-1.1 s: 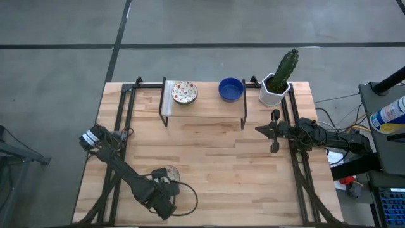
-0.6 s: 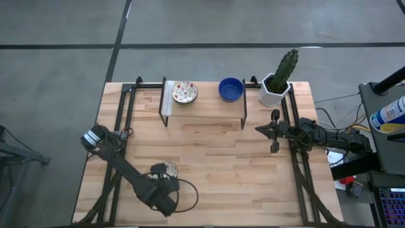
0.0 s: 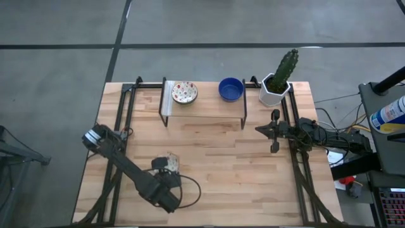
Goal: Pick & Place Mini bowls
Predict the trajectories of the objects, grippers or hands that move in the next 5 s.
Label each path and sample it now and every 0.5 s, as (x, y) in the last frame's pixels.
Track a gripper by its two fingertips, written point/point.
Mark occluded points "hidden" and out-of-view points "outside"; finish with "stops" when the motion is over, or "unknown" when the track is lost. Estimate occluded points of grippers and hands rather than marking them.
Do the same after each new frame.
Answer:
white floral mini bowl: (168, 163) (173, 148) (185, 125) (187, 91) (185, 86) (185, 87) (185, 90) (185, 90) (185, 91) hidden (185, 91)
robot's left gripper: (170, 178)/(170, 178) (175, 163)/(175, 163) (186, 140)/(186, 140) (189, 104)/(189, 104) (186, 88)/(186, 88) (185, 95)/(185, 95) (186, 97)/(186, 97) (188, 99)/(188, 100) (188, 97)/(189, 101) (197, 102)/(197, 104) (214, 143)/(214, 143)

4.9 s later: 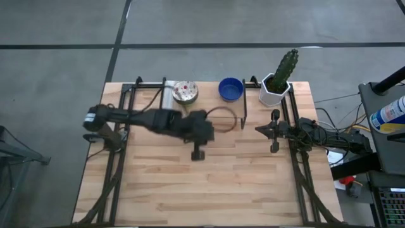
robot's left gripper: (213, 135)/(213, 135) (197, 147)/(197, 147) (174, 146)/(174, 146) (161, 140)/(161, 140) (157, 133)/(157, 133) stops

